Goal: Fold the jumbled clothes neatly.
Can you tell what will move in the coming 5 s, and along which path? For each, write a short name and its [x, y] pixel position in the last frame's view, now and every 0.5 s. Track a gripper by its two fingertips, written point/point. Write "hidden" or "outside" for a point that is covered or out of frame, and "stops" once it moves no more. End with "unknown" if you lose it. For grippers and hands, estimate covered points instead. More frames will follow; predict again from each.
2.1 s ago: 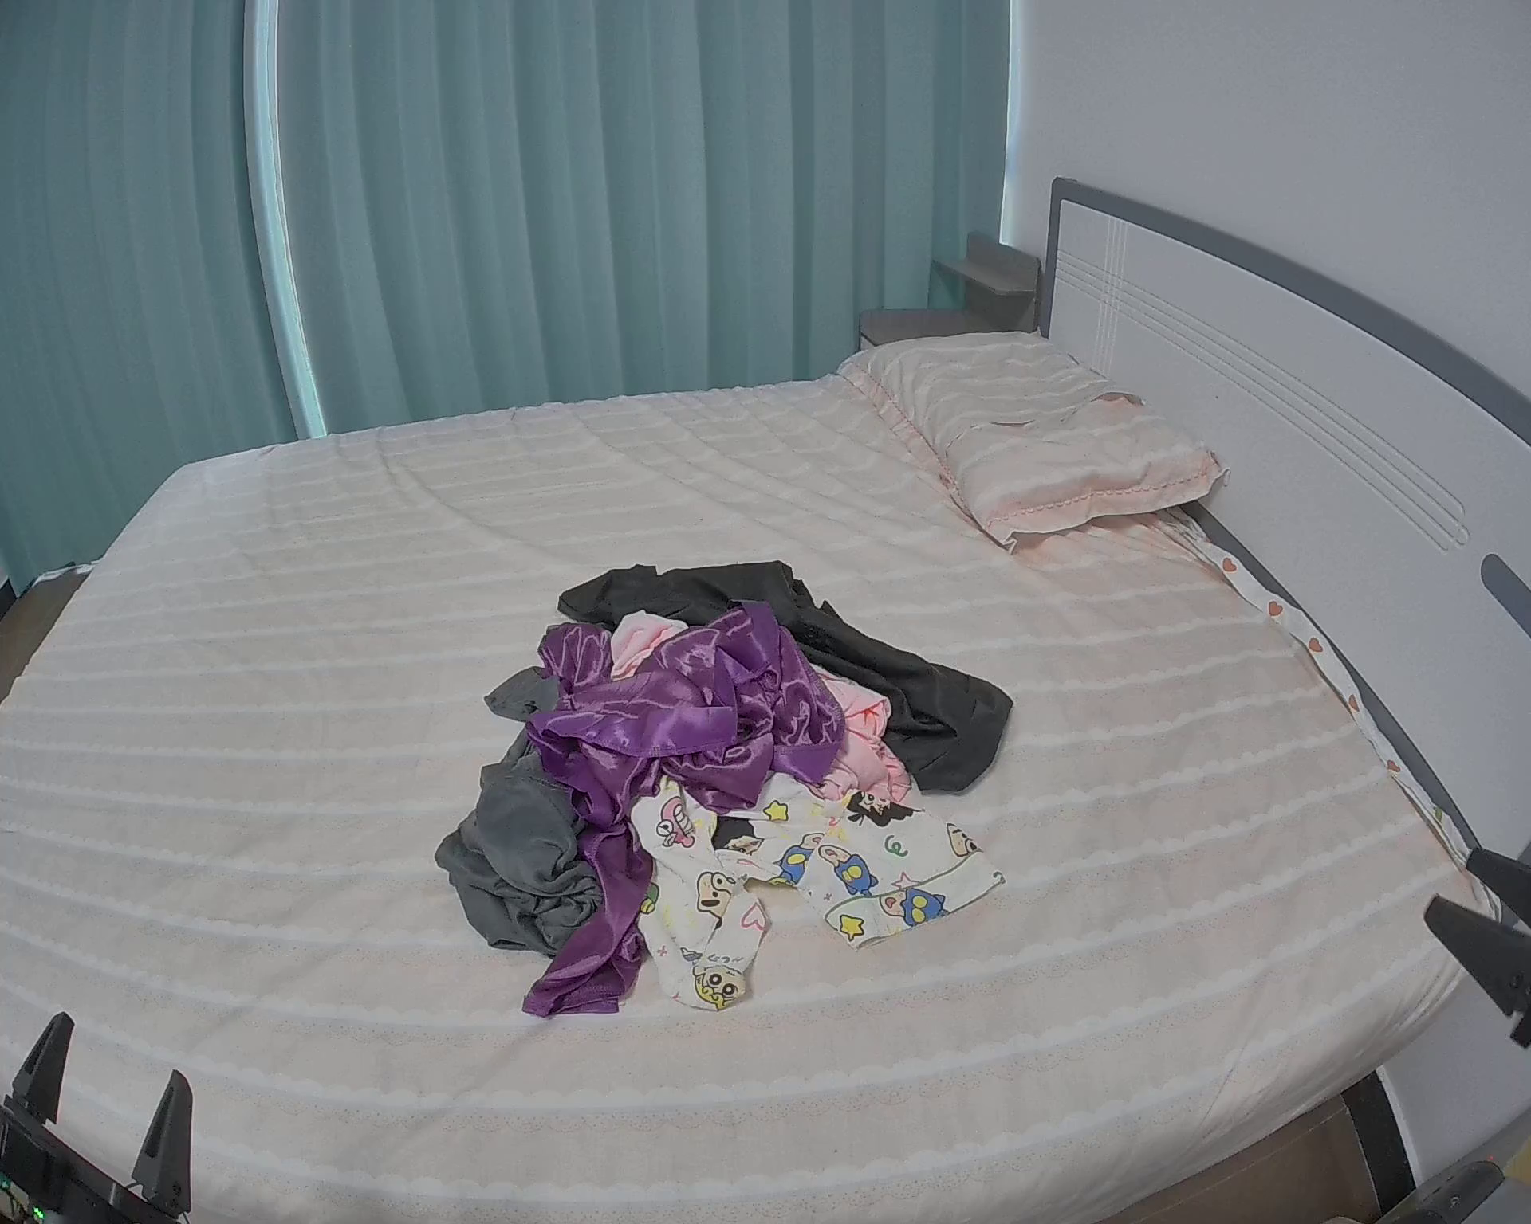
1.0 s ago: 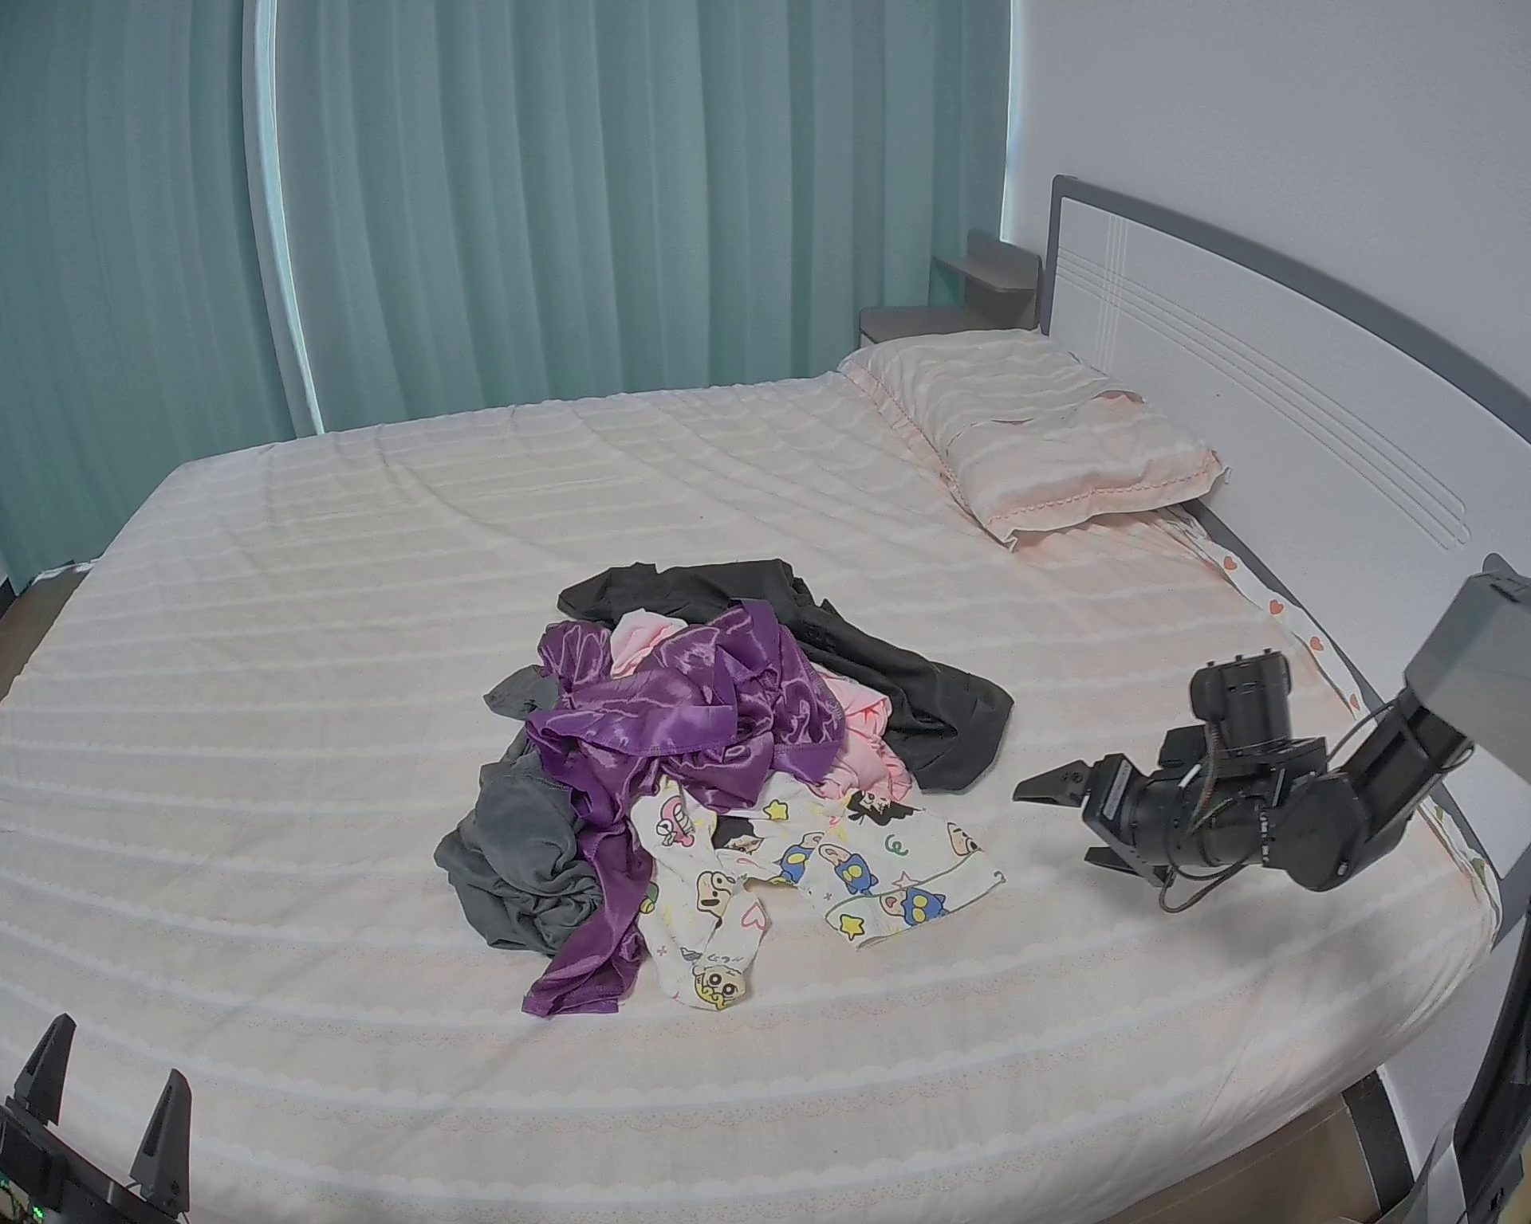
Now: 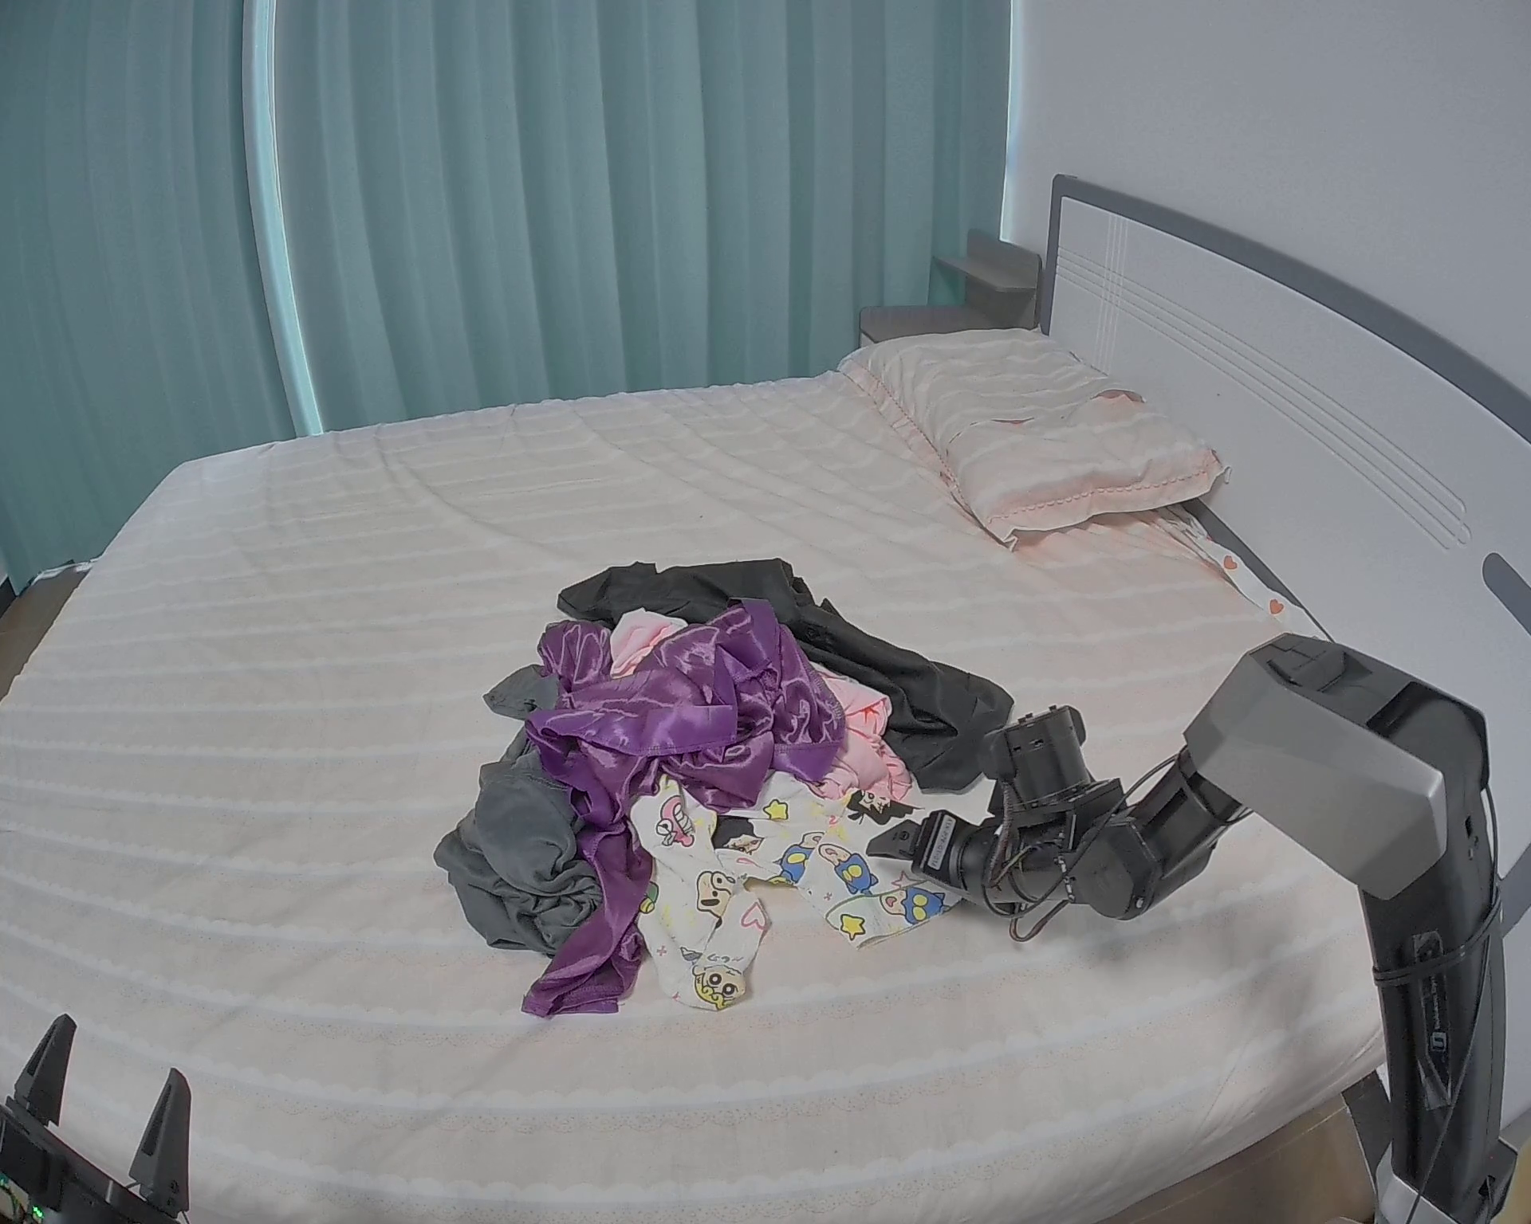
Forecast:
white cartoon-print pajama shirt: [775, 851] [775, 851] [790, 858] [811, 848] [830, 810] [861, 774] [883, 761] [901, 746] [910, 732] [920, 728] [937, 743]
robot's left gripper: [73, 1021]/[176, 1073] [72, 1021]/[176, 1073] [72, 1020]/[177, 1073] [77, 1015]/[194, 1088] [106, 927]/[214, 1069] [338, 846]/[447, 962] [616, 883]/[754, 941] [690, 915]/[829, 931] [660, 936]/[787, 946] [663, 956]/[759, 963] [650, 932]/[655, 932]
robot's right gripper: [867, 846]/[952, 886] [894, 872]/[899, 874] [940, 874]/[946, 877] [987, 811]/[992, 813] [1025, 732]/[1028, 735] [1053, 643]/[1055, 647] [1068, 549]/[1069, 553] [1066, 500]/[1066, 506] [1081, 456]/[1081, 463] [1091, 434]/[1091, 441] [1148, 446]/[1148, 452]

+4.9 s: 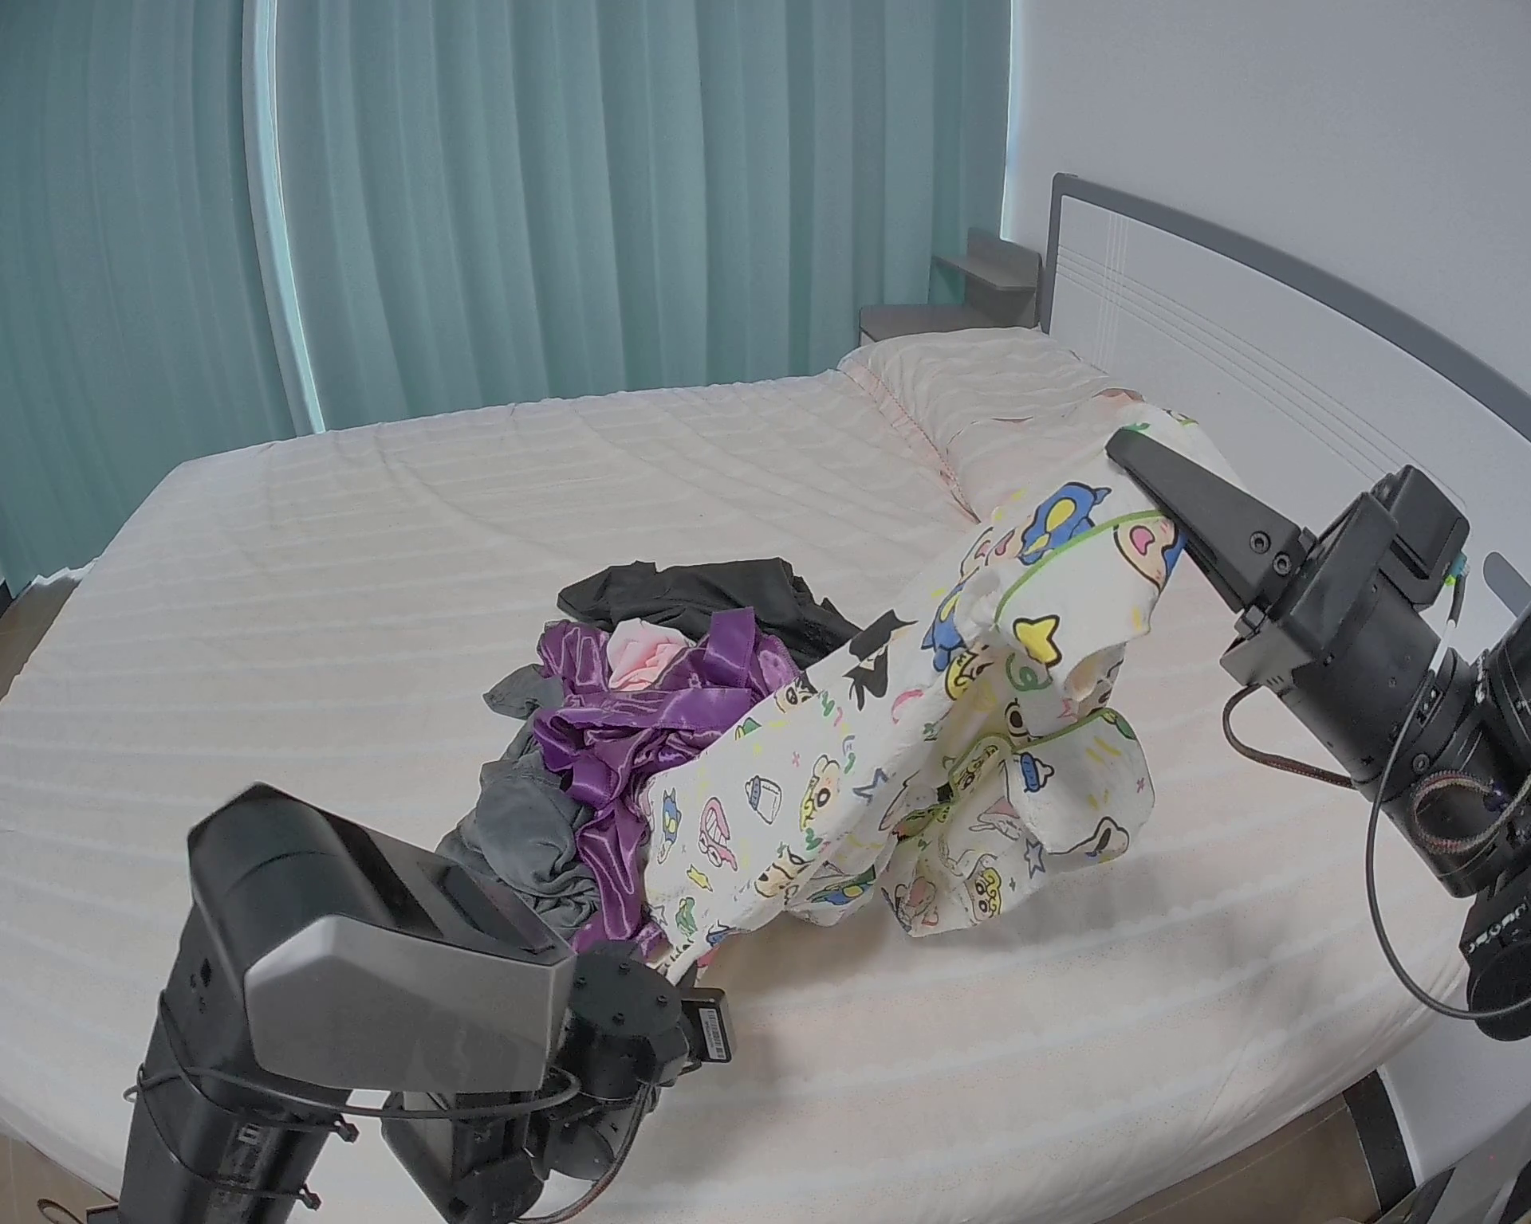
white cartoon-print pajama shirt: [938, 741] [933, 748] [892, 785] [850, 822] [854, 912] [849, 938] [840, 916] [836, 900] [833, 895] [845, 894] [861, 894]
purple satin garment: [667, 748] [675, 760] [680, 765] [685, 769] [687, 770] [687, 768] [693, 724] [710, 700] [734, 694] [809, 688] [896, 682]
robot's left gripper: [669, 950]/[674, 950] [552, 758]/[558, 757] [411, 446]/[416, 442] [428, 661]/[433, 658] [505, 800]/[510, 798] [523, 811]/[528, 808] [507, 797]/[512, 795] [479, 783]/[483, 780] [471, 780]/[475, 778] stops
robot's right gripper: [1132, 442]/[1131, 448] [1218, 423]/[1220, 428] [1278, 229]/[1280, 235] [1205, 506]/[1207, 512] [1076, 680]/[1077, 686] [1060, 708]/[1062, 712] [1088, 674]/[1089, 679] [1092, 670]/[1093, 676] [1095, 666]/[1096, 671] stops

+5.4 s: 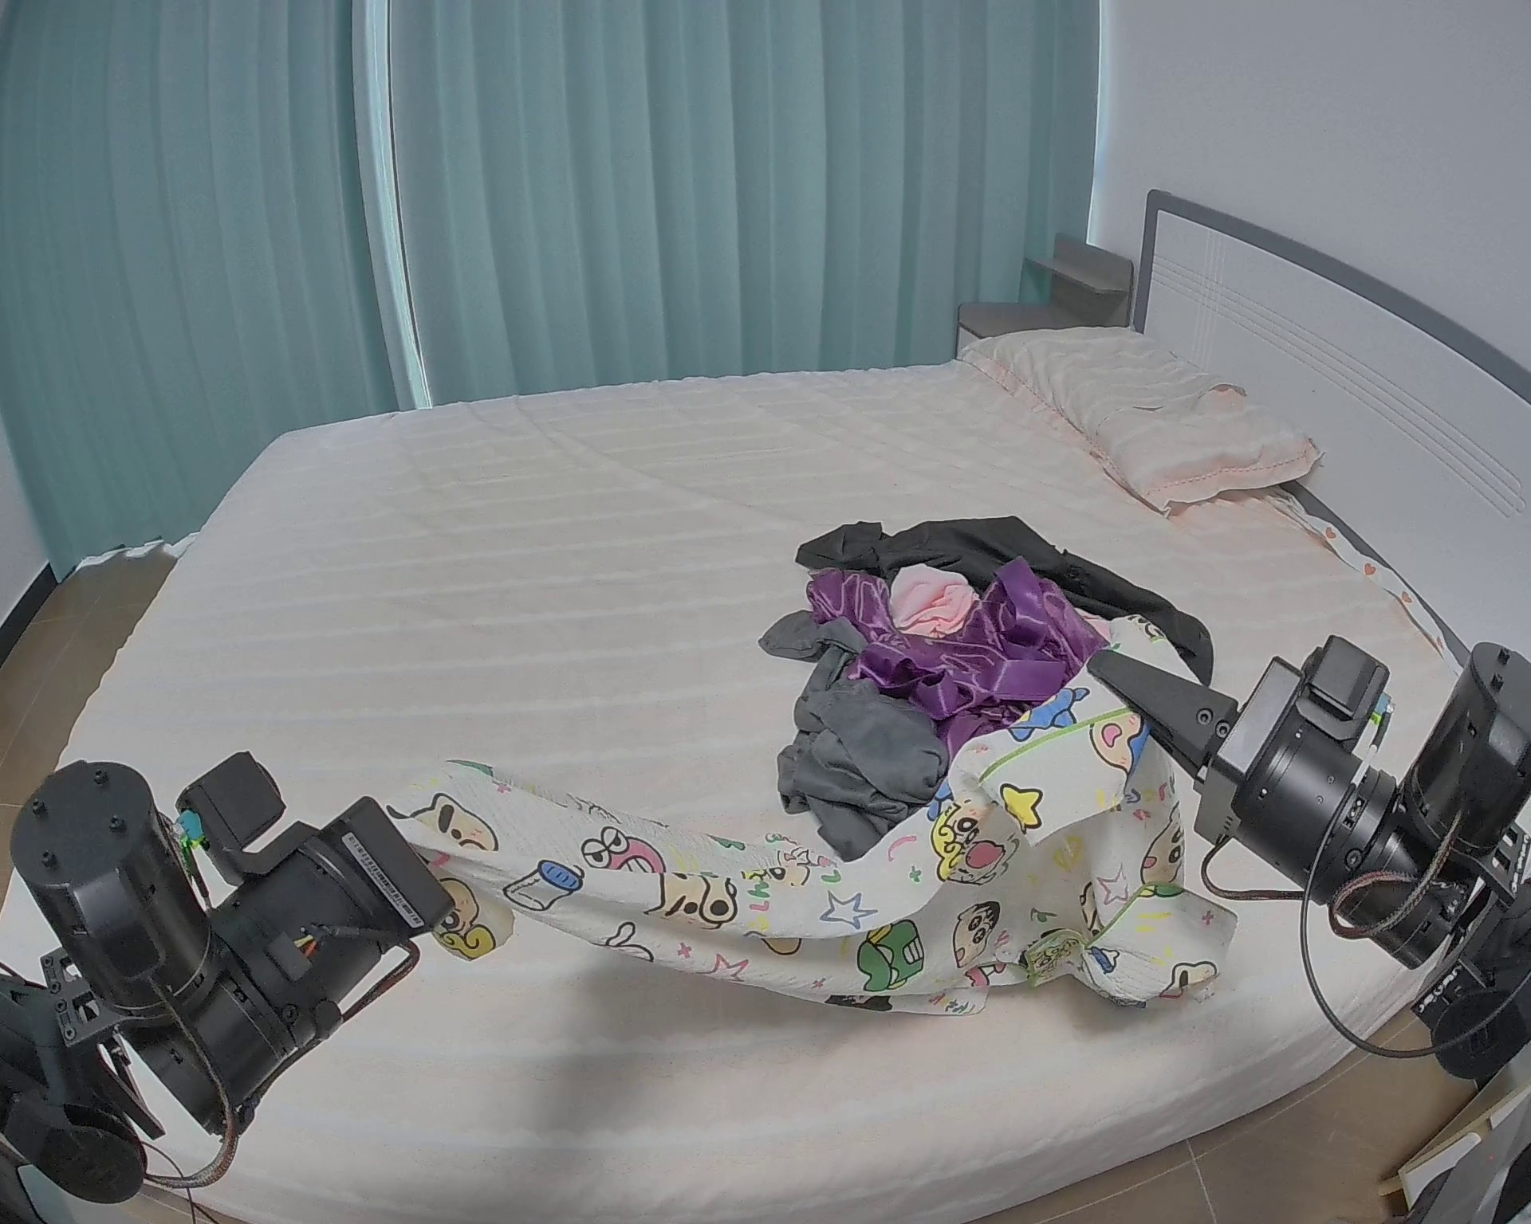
white cartoon-print pajama shirt: [873, 894] [878, 905] [885, 911] [887, 914] [866, 890] [852, 854] [855, 844] [865, 849] [859, 803] [832, 811] [806, 850]
purple satin garment: [966, 677] [1054, 669] [1132, 664] [1195, 661] [1205, 652] [1186, 620] [1173, 599] [1171, 593] [1170, 590] [1183, 604] [1208, 651]
robot's left gripper: [463, 784]/[467, 781] [464, 785]/[468, 782] [463, 786]/[468, 783] [461, 783]/[465, 781] [427, 762]/[431, 760] [348, 730]/[352, 727] [229, 702]/[231, 700] [269, 683]/[272, 681] [356, 634]/[361, 632] [425, 589]/[430, 586] [466, 612]/[471, 610]
robot's right gripper: [1098, 661]/[1099, 667] [1095, 664]/[1096, 669] [1096, 662]/[1097, 668] [1099, 657]/[1100, 663] [1146, 616]/[1147, 621] [1286, 512]/[1283, 517] [1504, 430]/[1494, 434] [1408, 347]/[1404, 353] [1248, 382]/[1250, 387] [1148, 388]/[1152, 392] [1065, 476]/[1069, 479]

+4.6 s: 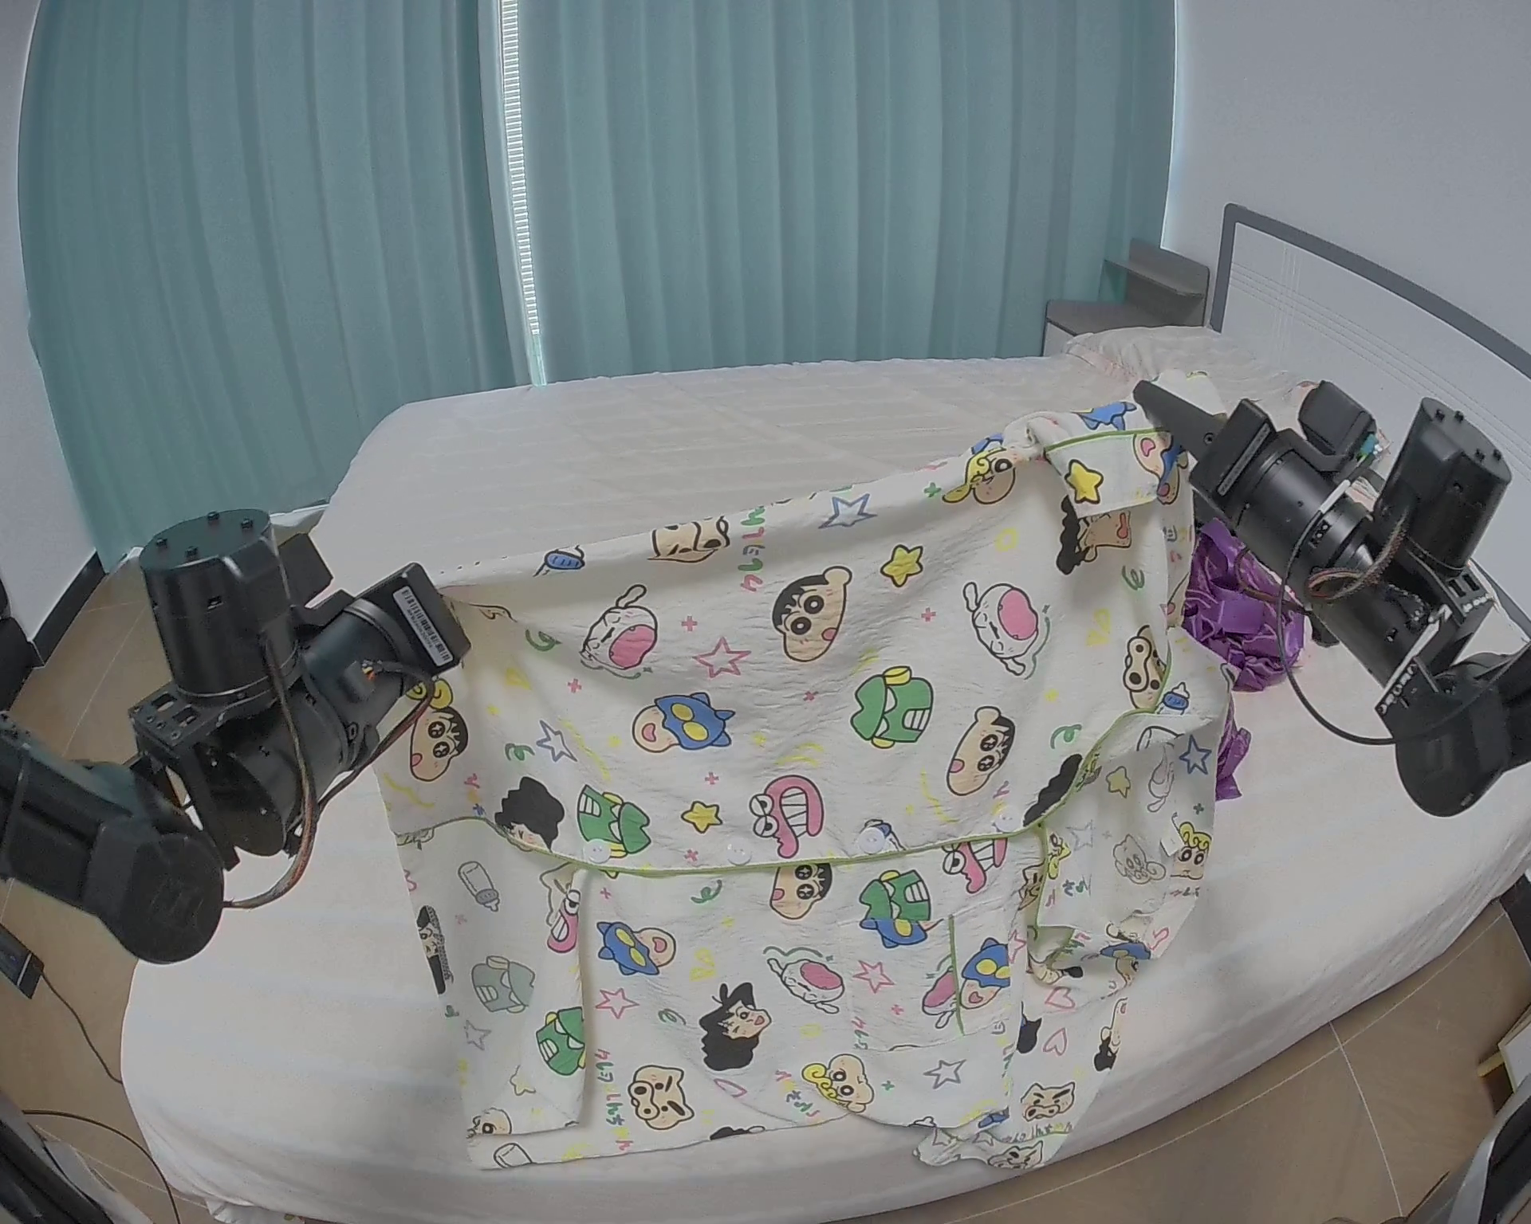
white cartoon-print pajama shirt: [825, 818] [801, 858] [793, 884] [793, 905] stops
purple satin garment: [1187, 607] [1213, 662] stops
robot's left gripper: [430, 578]/[435, 576] [474, 628]/[478, 626] [488, 668]/[492, 667] [438, 687]/[521, 645] [383, 709]/[459, 662] [390, 764]/[464, 707] [420, 833]/[480, 750] [426, 832]/[487, 749] [423, 841]/[484, 759] [428, 887]/[491, 809] [423, 940]/[491, 868]
robot's right gripper: [1128, 403]/[1131, 407] [1050, 494]/[1054, 497] [1003, 570]/[1007, 573] [962, 522]/[1013, 592] [1026, 584]/[1070, 658] [1056, 719]/[1113, 780] [1070, 816]/[1134, 846] [1051, 825]/[1090, 841] [1125, 805]/[1128, 806] [1139, 787]/[1166, 802] [1154, 769]/[1210, 821]

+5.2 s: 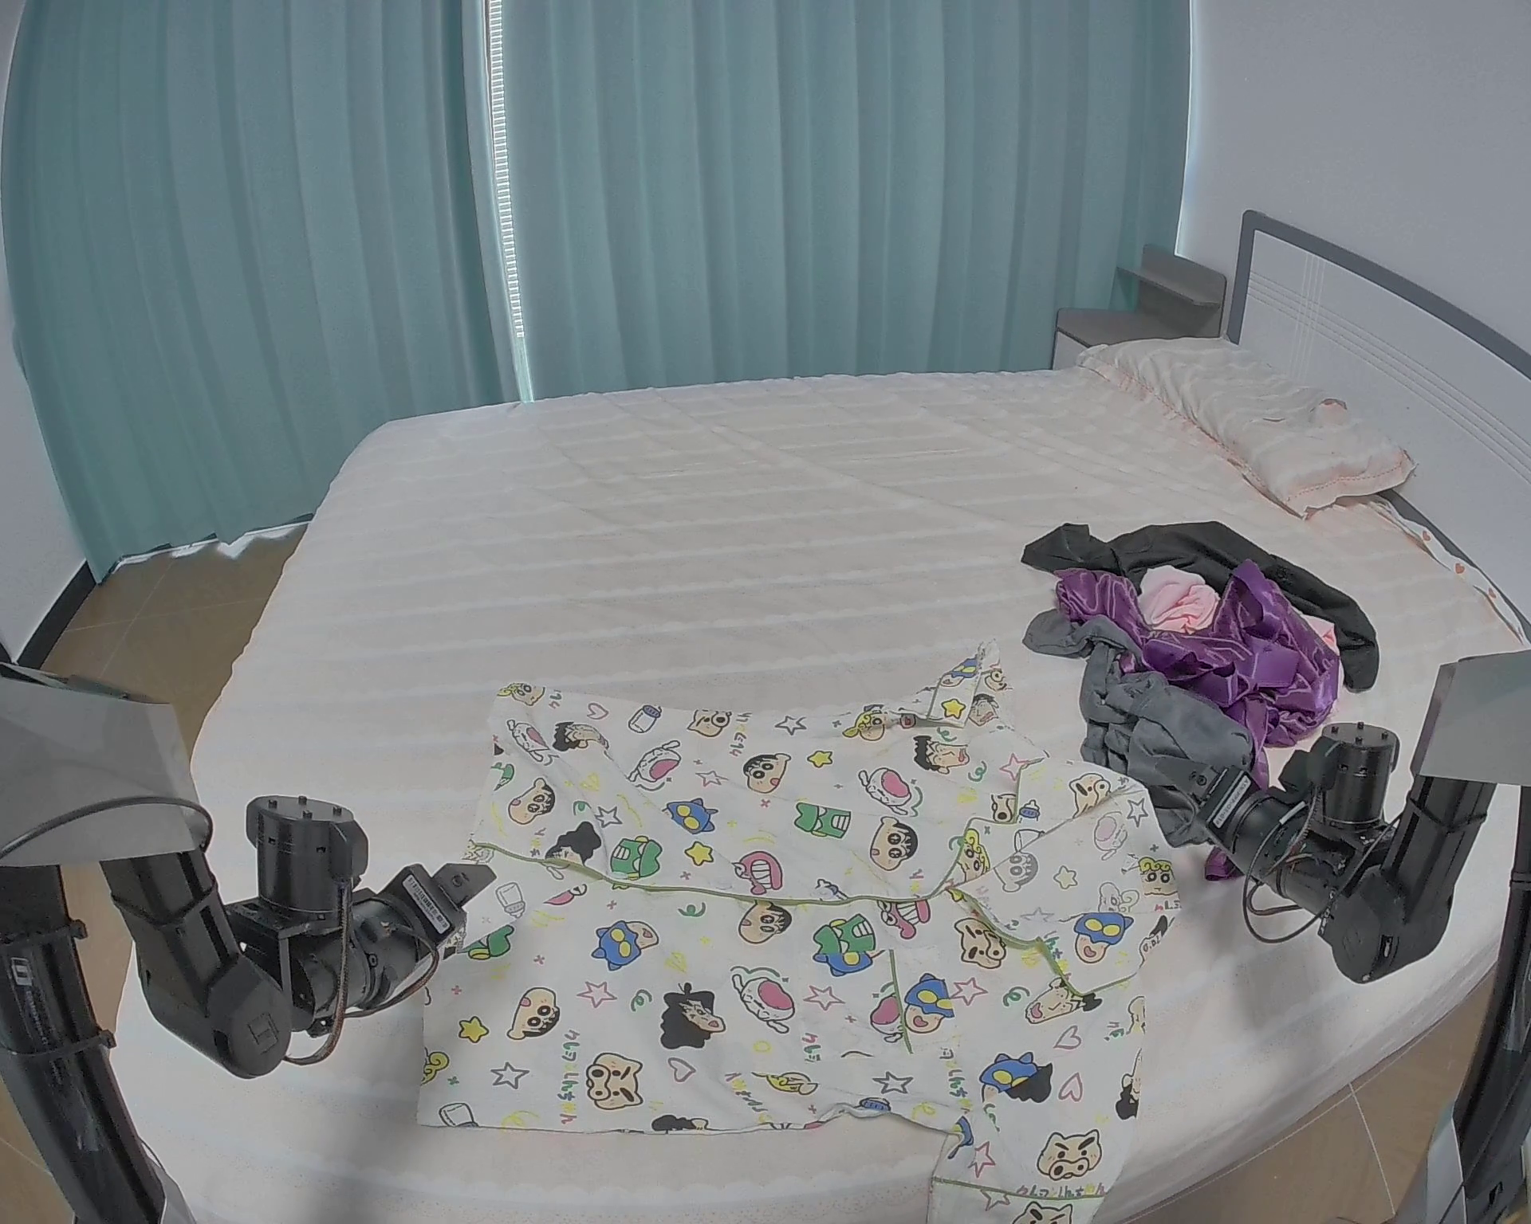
robot's left gripper: [412, 947]/[485, 883] [440, 978]/[515, 916] [536, 1035]/[631, 988] [585, 1079]/[690, 1050] [546, 999]/[642, 957] [429, 916]/[500, 848] [461, 962]/[538, 903] [562, 1013]/[654, 966] [582, 1034]/[681, 995] [583, 1025]/[682, 982] [507, 988]/[577, 913]
robot's right gripper: [1157, 764]/[1208, 822] [1112, 805]/[1167, 859] [1106, 805]/[1162, 858] [1105, 806]/[1161, 860] [1105, 808]/[1161, 861] [1104, 811]/[1160, 863] stops

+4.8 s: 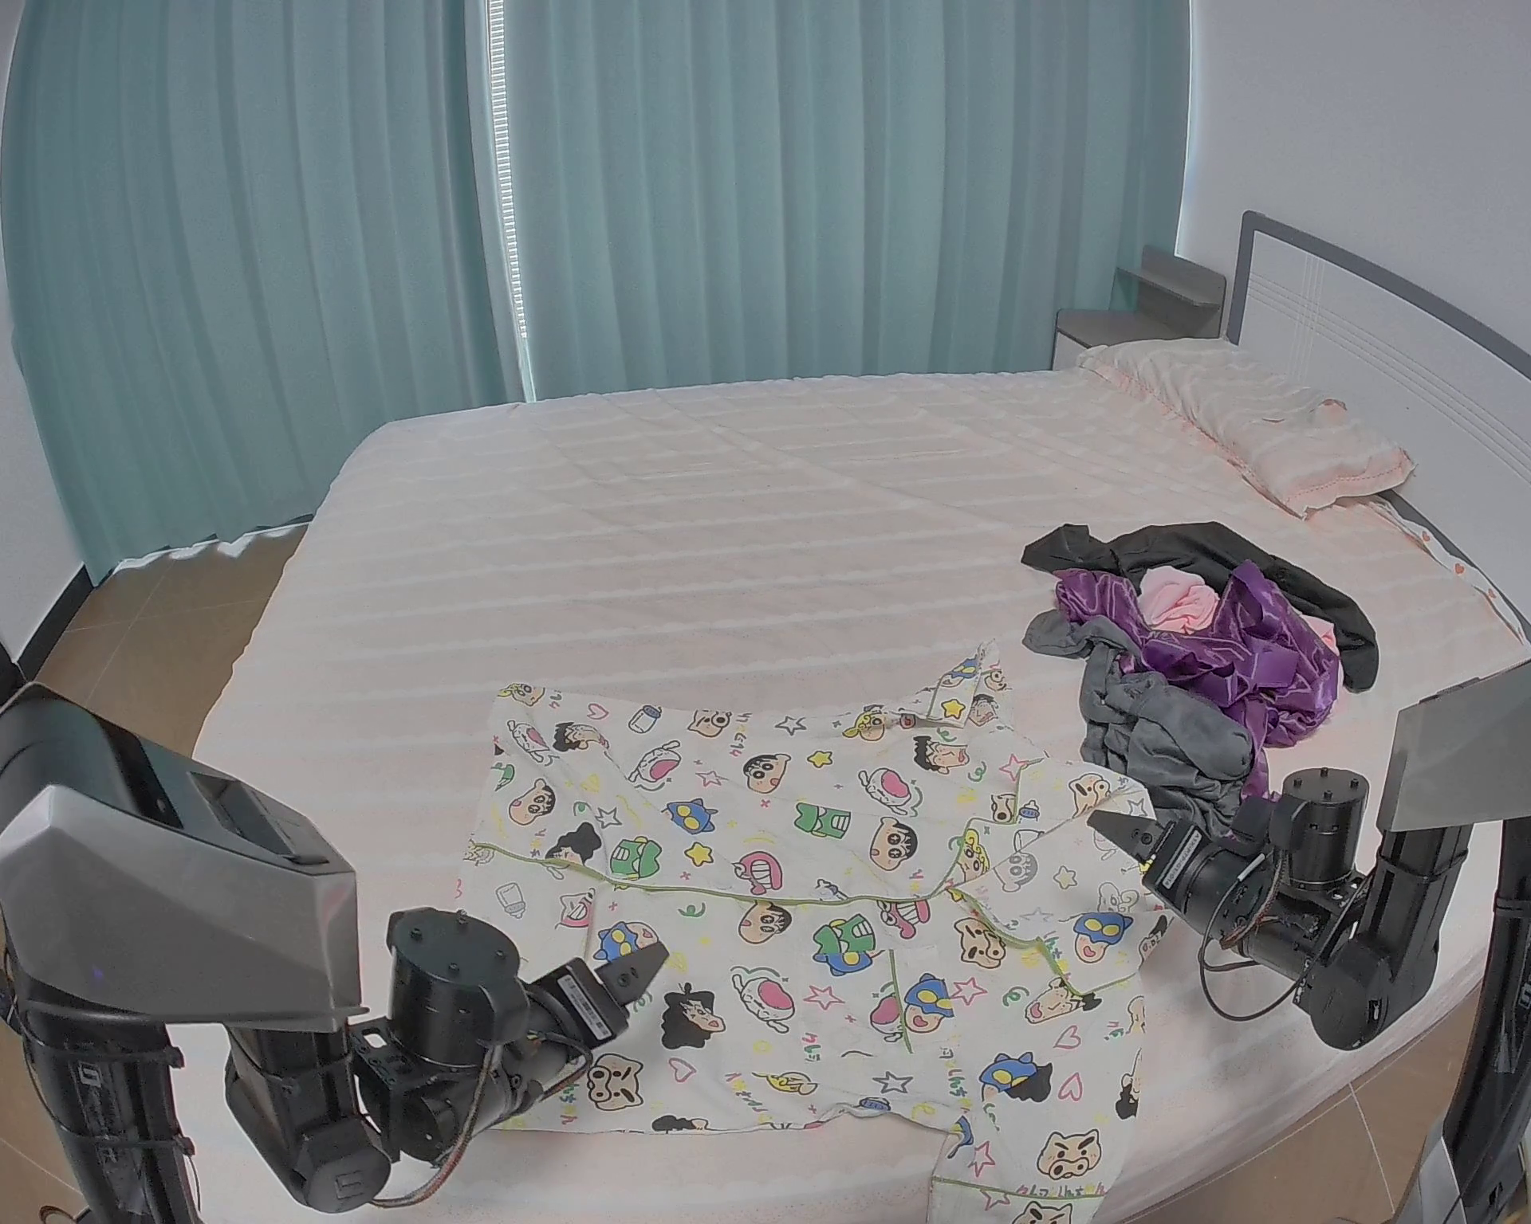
white cartoon-print pajama shirt: [804, 911] [804, 911] [804, 911] [804, 911] [804, 911] [802, 911] [800, 909] [799, 908] [799, 896] [800, 871] [800, 844]
purple satin garment: [1215, 665] [1215, 665] [1215, 665] [1215, 665] [1215, 665] [1215, 665] [1215, 665] [1215, 665] [1211, 656] [1202, 639] [1192, 621]
robot's left gripper: [544, 992]/[633, 935] [501, 1027]/[560, 944] [517, 1046]/[582, 967] [520, 1024]/[584, 948] [505, 976]/[508, 973] [443, 898]/[447, 895] [426, 895]/[447, 876] [383, 924]/[447, 856] [402, 1010]/[461, 934] [426, 1056]/[495, 988] [455, 994]/[530, 927]
robot's right gripper: [1095, 817]/[1153, 869] [1096, 819]/[1151, 874] [1098, 812]/[1151, 868] [1098, 813]/[1151, 869] [1097, 813]/[1151, 869] [1098, 812]/[1151, 868] [1099, 811]/[1152, 867] [1104, 809]/[1157, 865] [1107, 898]/[1167, 947] [1100, 933]/[1168, 978] [1093, 948]/[1163, 990]

